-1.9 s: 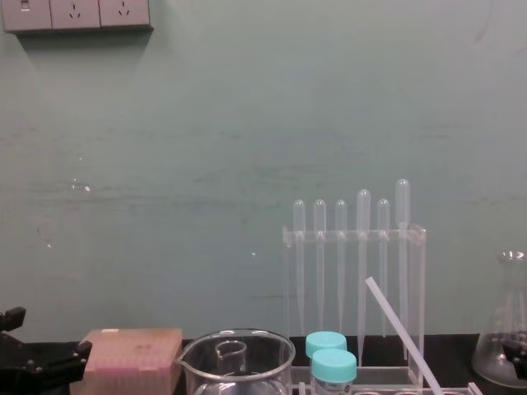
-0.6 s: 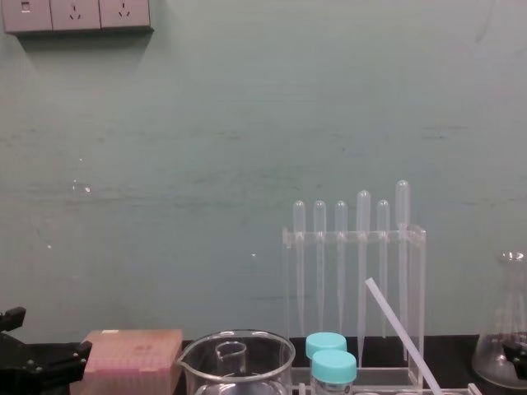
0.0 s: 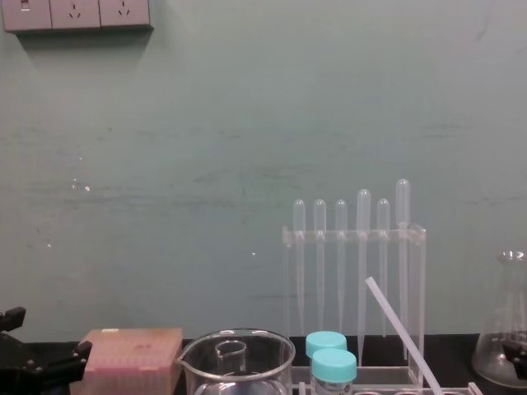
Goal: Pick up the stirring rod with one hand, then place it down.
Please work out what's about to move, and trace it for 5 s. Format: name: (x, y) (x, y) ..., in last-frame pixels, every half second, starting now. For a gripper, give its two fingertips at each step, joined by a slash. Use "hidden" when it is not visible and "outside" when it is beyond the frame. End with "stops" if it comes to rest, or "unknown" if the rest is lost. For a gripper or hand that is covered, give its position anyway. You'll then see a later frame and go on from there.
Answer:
white stirring rod: (431, 380) (431, 380) (431, 380) (431, 380) (431, 380) (431, 380) (431, 380) (431, 379) (431, 378) (434, 343) (436, 255)
right black gripper: (506, 350)/(525, 314) (506, 350)/(525, 314) (511, 321)/(525, 284) (433, 281)/(490, 239) (371, 342)/(410, 315) (377, 345)/(405, 321) (384, 349)/(400, 328) (387, 346)/(396, 330) (387, 340)/(394, 330) (393, 296)/(398, 290) (405, 204)/(412, 198)

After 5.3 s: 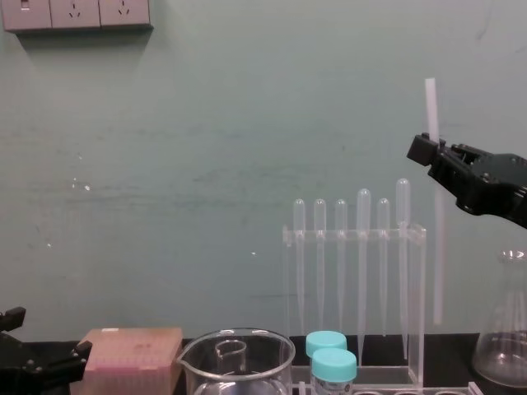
white stirring rod: (436, 202) (438, 211) (441, 220) (441, 223) (441, 222) (441, 222) (441, 222) (441, 222) (441, 222) (448, 240) (453, 275)
right black gripper: (413, 149)/(420, 144) (414, 158)/(421, 153) (415, 167)/(423, 162) (416, 170)/(423, 165) (416, 169)/(423, 164) (416, 169)/(423, 164) (416, 169)/(423, 164) (416, 169)/(423, 164) (416, 169)/(423, 164) (419, 185)/(426, 180) (420, 221)/(426, 216)

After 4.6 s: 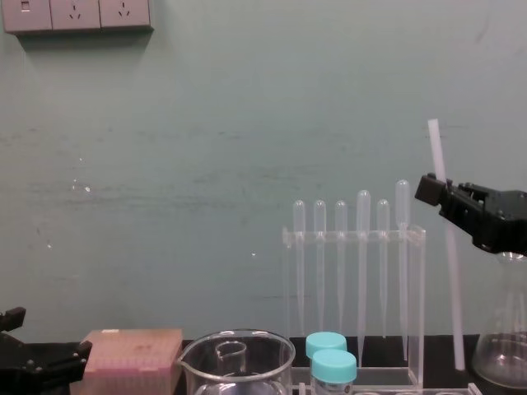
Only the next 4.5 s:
white stirring rod: (450, 244) (454, 282) (445, 318) (437, 347) (432, 353) (430, 358) (432, 381) stops
right black gripper: (420, 188)/(427, 184) (420, 230)/(426, 224) (408, 267)/(414, 262) (398, 298)/(404, 292) (393, 304)/(403, 295) (388, 305)/(406, 292) (380, 310)/(409, 286) (405, 278)/(444, 255) (467, 276)/(506, 255) (501, 351)/(525, 321)

